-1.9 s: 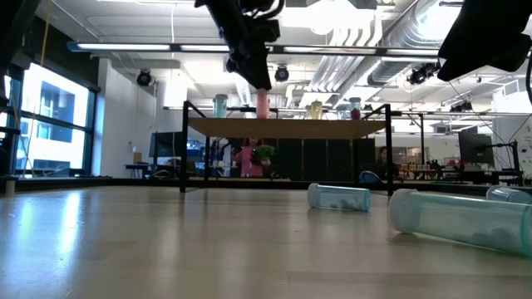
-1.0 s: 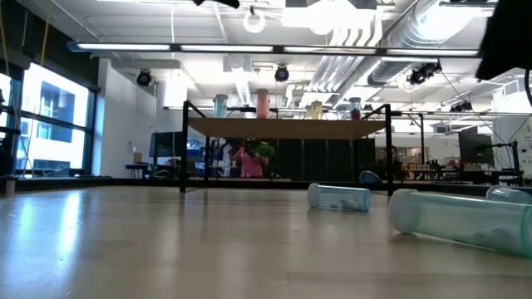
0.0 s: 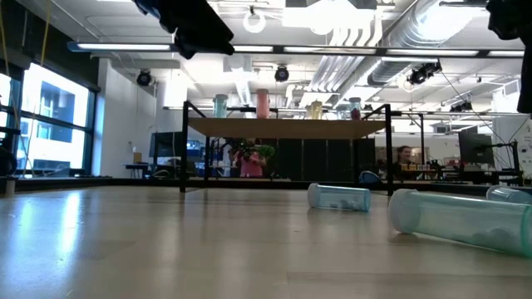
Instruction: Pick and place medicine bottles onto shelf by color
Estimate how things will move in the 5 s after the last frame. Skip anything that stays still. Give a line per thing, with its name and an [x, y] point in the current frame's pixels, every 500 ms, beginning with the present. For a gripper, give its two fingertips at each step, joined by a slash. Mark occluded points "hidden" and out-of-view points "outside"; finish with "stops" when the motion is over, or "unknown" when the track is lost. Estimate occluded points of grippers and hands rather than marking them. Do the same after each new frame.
yellow medicine bottle: hidden hidden hidden hidden hidden hidden hidden hidden [441, 96] [367, 65] [331, 59]
robot's left gripper: [233, 50]/[231, 39] [233, 38]/[230, 24] [233, 37]/[230, 23] [233, 37]/[230, 23] [233, 37]/[230, 23] [233, 37]/[230, 23] [233, 37]/[229, 24] [233, 38]/[230, 25] [231, 38]/[230, 29] [229, 51]/[230, 46] [228, 53]/[230, 47]
robot's right gripper: [523, 114]/outside outside outside outside outside outside outside [522, 133]/outside [431, 74]/[441, 79] [361, 47]/[369, 51] [329, 48]/[335, 53]

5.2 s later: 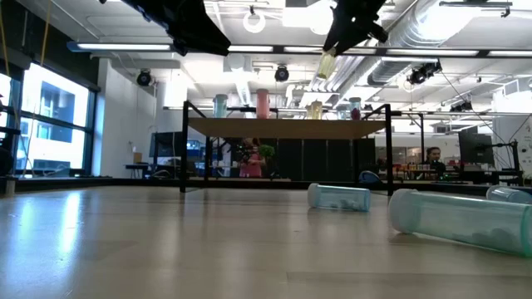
yellow medicine bottle: [327, 63] [310, 80] [320, 85] [322, 101] [321, 104] [320, 107] stops
robot's right gripper: [326, 52]/[332, 56] [309, 69]/[315, 72] [320, 76]/[325, 79] [320, 91]/[325, 93] [320, 93]/[326, 95] [317, 100]/[323, 102] [318, 100]/[324, 103] [316, 101]/[325, 104] [314, 99]/[323, 102] [315, 89]/[323, 92] [318, 55]/[325, 60]

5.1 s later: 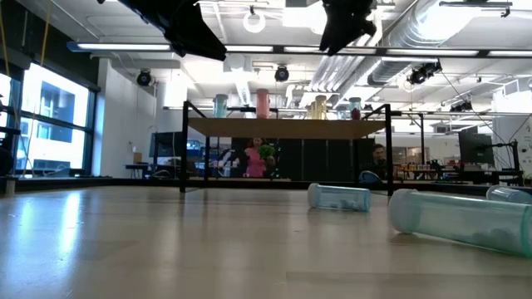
blue medicine bottle: [339, 198] [339, 198] [339, 198] [339, 198] [339, 198] [339, 198] [339, 198] [339, 198] [338, 197] [334, 187] [324, 162]
robot's left gripper: [225, 58]/[225, 53] [225, 58]/[226, 52] [235, 58]/[234, 49] [271, 66]/[268, 58] [304, 96]/[299, 89] [323, 144]/[318, 142] [323, 174]/[317, 176] [327, 177]/[321, 180] [327, 205]/[320, 210] [326, 207]/[321, 211] [311, 193]/[306, 196]
robot's right gripper: [322, 51]/[329, 56] [345, 70]/[352, 75] [360, 74]/[369, 79] [360, 71]/[369, 77] [355, 73]/[366, 79] [355, 73]/[365, 78] [354, 72]/[364, 78] [354, 72]/[364, 78] [353, 71]/[363, 77] [353, 72]/[364, 78] [356, 62]/[363, 74]

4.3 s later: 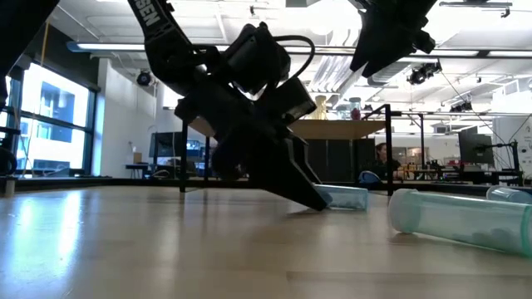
blue medicine bottle: [338, 197] [328, 172] [319, 147] [310, 121] [308, 90] [308, 75] [312, 59] [315, 51] [318, 44] [318, 44] [324, 47]
robot's left gripper: [326, 206]/[320, 212] [320, 203]/[317, 206] [302, 174]/[297, 178] [303, 120]/[298, 126] [301, 90]/[295, 99] [300, 72]/[295, 84] [306, 57]/[302, 69] [312, 41]/[308, 54] [312, 41]/[308, 54] [312, 40]/[307, 56] [302, 39]/[301, 62]
robot's right gripper: [353, 71]/[363, 77] [356, 71]/[365, 80] [353, 45]/[359, 62] [354, 42]/[357, 60] [319, 31]/[321, 48] [311, 25]/[310, 43] [322, 22]/[319, 49] [322, 39]/[321, 65] [323, 45]/[322, 57] [324, 47]/[323, 58] [324, 55]/[324, 63]

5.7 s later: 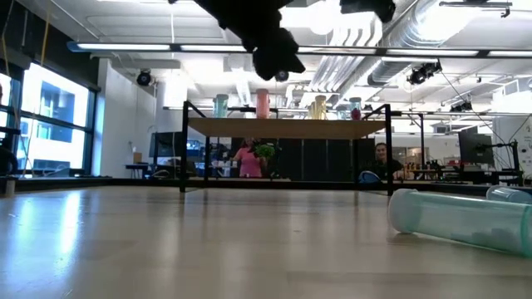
robot's left gripper: [296, 55]/[303, 69] [335, 46]/[343, 37] outside outside outside outside outside outside outside outside outside
robot's right gripper: [341, 6]/[341, 12] outside outside outside outside outside outside outside outside outside outside

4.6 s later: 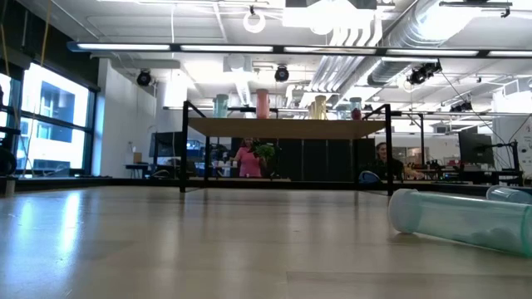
blue medicine bottle: hidden [332, 2] [303, 48] [297, 55] [296, 56] [298, 52] [299, 50] [299, 50] [299, 50] [299, 50] [302, 45]
robot's left gripper: outside outside [314, 52]/[314, 49] [305, 64]/[305, 61] [305, 62]/[306, 60] [311, 51]/[312, 49] [311, 53]/[311, 50] [311, 52]/[311, 50] [310, 53]/[311, 51] stops
robot's right gripper: outside outside outside [310, 8]/[309, 22] [297, 24]/[297, 36] [298, 29]/[299, 39] stops

